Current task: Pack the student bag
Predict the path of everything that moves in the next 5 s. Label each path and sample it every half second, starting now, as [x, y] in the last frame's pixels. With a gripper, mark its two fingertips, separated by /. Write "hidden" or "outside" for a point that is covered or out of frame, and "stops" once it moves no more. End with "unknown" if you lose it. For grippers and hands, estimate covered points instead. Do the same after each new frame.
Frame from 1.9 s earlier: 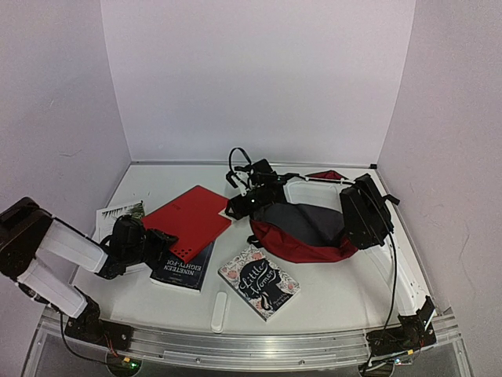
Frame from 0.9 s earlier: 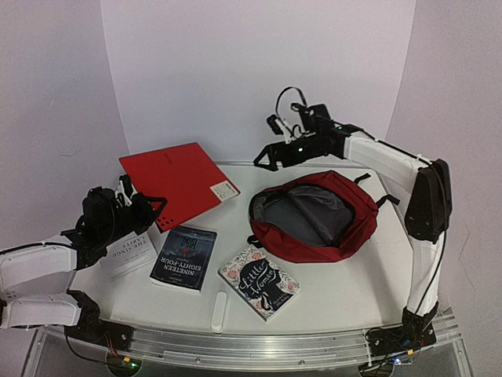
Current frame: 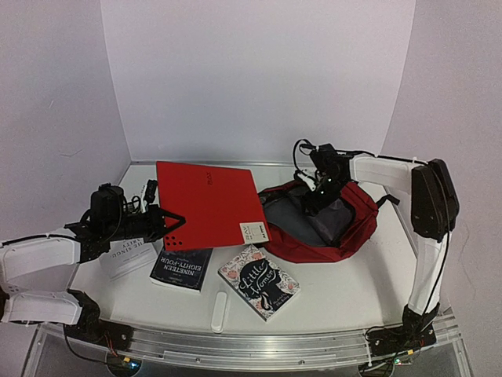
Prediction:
red laptop: [211, 206] [212, 206] [218, 206] [238, 206] [254, 205] [266, 206] [275, 205] [284, 202] [290, 200] [290, 196] [294, 194]
red backpack: [313, 217] [315, 217] [314, 215] [308, 215] [304, 215] [300, 215] [299, 212] [299, 209] [298, 206] [294, 204] [295, 202]
left gripper: [185, 220]/[183, 224] [186, 219]/[184, 223] [192, 218]/[189, 222] [212, 213]/[210, 217] [230, 211]/[228, 215] [249, 213]/[246, 217] [261, 211]/[258, 215] [271, 207]/[268, 211] [277, 203]/[274, 207] [274, 194]/[271, 199] [277, 193]/[267, 205]
right gripper: [302, 210]/[311, 214] [303, 217]/[309, 220] [313, 209]/[317, 212] [309, 200]/[314, 202] [306, 193]/[311, 195] [304, 189]/[308, 192] [303, 187]/[308, 189] [304, 184]/[309, 186] [304, 181]/[309, 184] stops

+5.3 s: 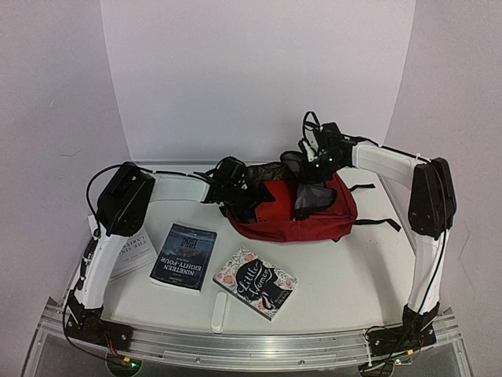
red laptop: [290, 201] [292, 200] [298, 200] stops
red backpack: [294, 203] [297, 203] [303, 204] stops
white book The Singularity: [123, 239] [123, 239] [123, 239] [123, 239] [123, 239] [138, 225] [153, 212] [156, 210] [158, 209] [164, 206] [160, 196]
left gripper: [275, 200]/[257, 220] [249, 186]/[225, 202] [197, 196]/[171, 217] [142, 215]/[115, 249] [116, 227]/[95, 265] [132, 225]/[115, 251] [149, 220]/[137, 235] [146, 219]/[137, 230] [143, 215]/[135, 225] [144, 210]/[139, 218] [141, 195]/[137, 201]
right gripper: [302, 180]/[307, 182] [308, 184]/[313, 187] [305, 187]/[315, 189] [300, 183]/[315, 186] [291, 185]/[308, 187] [269, 190]/[289, 191] [235, 198]/[255, 199] [202, 210]/[221, 213] [190, 216]/[207, 221] [186, 219]/[202, 224] [192, 208]/[210, 213]

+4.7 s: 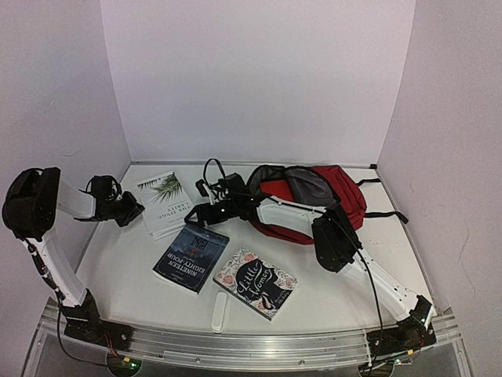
white book The Singularity: [166, 204] [155, 189] [174, 176] [188, 167] [202, 157] [218, 151] [226, 156] [228, 164] [229, 158] [227, 162] [228, 164]
left gripper: [144, 208]/[140, 214] [138, 184]/[135, 188] [149, 172]/[146, 177] [149, 166]/[146, 176] [149, 161]/[146, 176] [157, 162]/[154, 182] [191, 172]/[187, 192] [209, 176]/[207, 193] [210, 171]/[210, 189] [213, 172]/[211, 193] [215, 178]/[211, 195]
right gripper: [185, 220]/[201, 225] [198, 197]/[219, 202] [213, 182]/[225, 194] [220, 172]/[231, 185] [226, 162]/[236, 176] [233, 155]/[243, 170] [236, 161]/[246, 176] [235, 168]/[246, 182] [237, 162]/[246, 177] [236, 166]/[245, 181] [236, 168]/[246, 184]

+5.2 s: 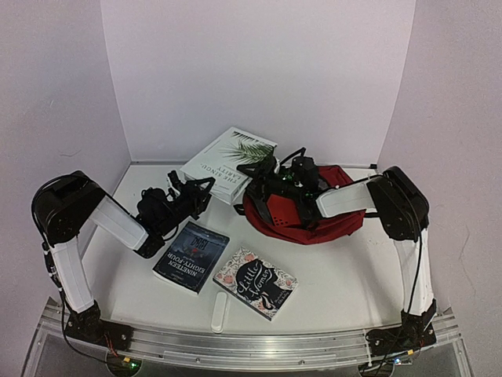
red laptop: [300, 200] [300, 200] [300, 200] [300, 200] [300, 200] [296, 204] [294, 207] stops
red backpack: [304, 204] [304, 204] [304, 204] [304, 204] [304, 204] [299, 206] [296, 207] stops
white book The Singularity: [229, 164] [214, 174] [212, 183] [213, 186] [227, 193] [246, 198] [263, 204] [282, 201] [288, 198] [281, 202] [279, 205]
left gripper: [215, 180]/[211, 195] [200, 185]/[195, 198] [196, 191]/[190, 199] [194, 193]/[190, 201] [203, 198]/[199, 205] [221, 201]/[216, 208] [237, 204]/[232, 211] [258, 199]/[253, 207] [265, 193]/[256, 205] [260, 198]/[246, 216] [257, 205]/[241, 222]
right gripper: [237, 167]/[247, 184] [266, 162]/[275, 173] [283, 181]/[292, 186] [288, 199]/[298, 201] [296, 195]/[301, 196] [297, 188]/[302, 189] [297, 185]/[302, 187] [295, 185]/[300, 187] stops

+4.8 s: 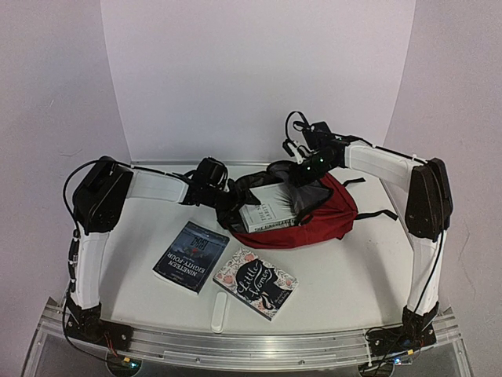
red laptop: [292, 207] [292, 207] [294, 206] [300, 202] stops
red backpack: [292, 207] [292, 207] [294, 206] [300, 203] stops
white book The Singularity: [279, 204] [278, 206] [296, 200] [311, 194] stops
left gripper: [260, 203]/[244, 222] [254, 207]/[238, 222] [270, 201]/[252, 211] [278, 195]/[259, 205] [258, 195]/[246, 211] [233, 216]/[212, 232] [209, 242]/[175, 258] [189, 247]/[154, 282] [192, 244]/[164, 283] [183, 254]/[159, 295] [177, 259]/[159, 296]
right gripper: [293, 183]/[298, 185] [293, 183]/[298, 185] [294, 182]/[299, 184] [308, 178]/[313, 179] [310, 177]/[321, 181] [289, 195]/[306, 198] [262, 218]/[283, 218] [216, 230]/[236, 230] [211, 235]/[227, 237] [209, 239]/[223, 241] [212, 240]/[225, 241]

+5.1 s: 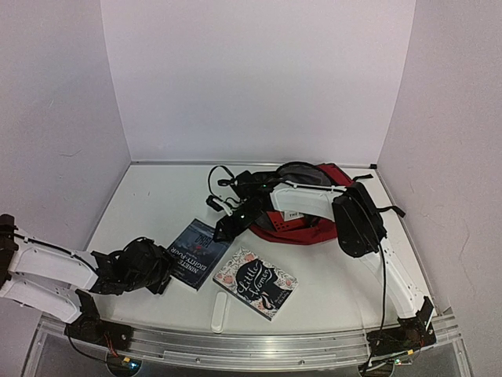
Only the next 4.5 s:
dark blue book Nineteen Eighty-Four: [195, 254] [195, 249] [192, 243] [207, 232] [232, 220] [240, 219] stops
left gripper: [178, 258]/[162, 292] [173, 257]/[162, 279] [173, 254]/[165, 271] [188, 243]/[181, 257] [214, 226]/[204, 241] [221, 223]/[211, 239] stops
right gripper: [213, 240]/[226, 241] [223, 233]/[231, 233] [217, 224]/[225, 224] [229, 212]/[236, 213] [257, 202]/[263, 203] [268, 205]/[273, 208] [266, 209]/[273, 213] [262, 212]/[271, 219] [261, 214]/[270, 225] [260, 216]/[269, 231]

